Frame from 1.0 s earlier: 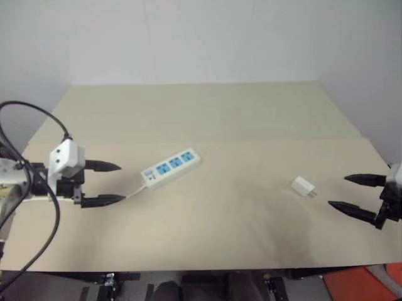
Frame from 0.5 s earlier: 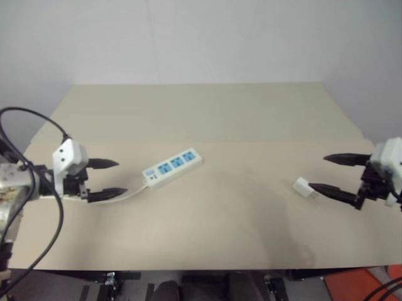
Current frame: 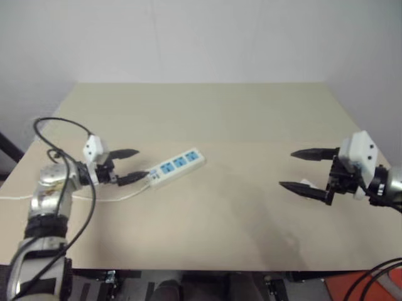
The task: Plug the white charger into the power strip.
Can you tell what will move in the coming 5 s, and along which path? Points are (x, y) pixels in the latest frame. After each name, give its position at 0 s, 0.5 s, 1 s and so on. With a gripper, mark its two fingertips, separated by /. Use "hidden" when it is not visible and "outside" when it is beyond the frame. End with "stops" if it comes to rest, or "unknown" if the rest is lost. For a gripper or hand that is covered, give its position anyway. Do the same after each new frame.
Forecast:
white power strip with blue sockets: (173, 168) (173, 168) (173, 168) (173, 169) (195, 179) (222, 191) (222, 193) (221, 196) stops
white charger: (307, 189) (307, 189) (307, 189) (307, 189) (307, 189) (307, 189) (307, 189) (307, 189) (307, 189) (307, 188) (249, 140)
left gripper: (139, 152)/(150, 172) (156, 161)/(165, 179) (158, 164)/(168, 182) (156, 167)/(166, 183) (177, 173)/(184, 192) (203, 179)/(207, 202) (203, 181)/(206, 204) (203, 183)/(205, 206) (202, 184)/(203, 208) stops
right gripper: (290, 154)/(278, 182) (287, 154)/(275, 182) (291, 153)/(278, 182) (293, 147)/(280, 176) (299, 145)/(283, 170) (307, 144)/(288, 161) (317, 163)/(296, 174) (312, 177)/(292, 189) (307, 182)/(289, 194) (300, 183)/(292, 189) (239, 132)/(236, 136)

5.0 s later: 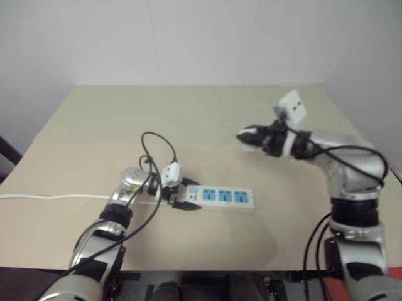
white power strip with blue sockets: (219, 198) (215, 196) (212, 198) (212, 200) (215, 203) (212, 204) (211, 204) (210, 204) (210, 203) stops
white charger: (249, 140) (209, 171) (199, 182) (199, 186) (205, 192) (202, 193) (201, 193) (200, 193) (200, 192) stops
left gripper: (200, 184)/(202, 208) (197, 183)/(199, 206) (195, 185)/(197, 208) (194, 187)/(197, 210) (195, 190)/(198, 214) (193, 191)/(195, 215) (192, 191)/(194, 215) (191, 192)/(193, 216) (191, 190)/(194, 215) stops
right gripper: (239, 132)/(236, 136) (203, 161)/(199, 170) (193, 172)/(190, 182) (193, 176)/(189, 186) (198, 182)/(195, 193) (196, 183)/(193, 195) (195, 184)/(192, 195) (194, 184)/(192, 196) (219, 179)/(217, 196) (245, 173)/(242, 196) (254, 171)/(251, 196)

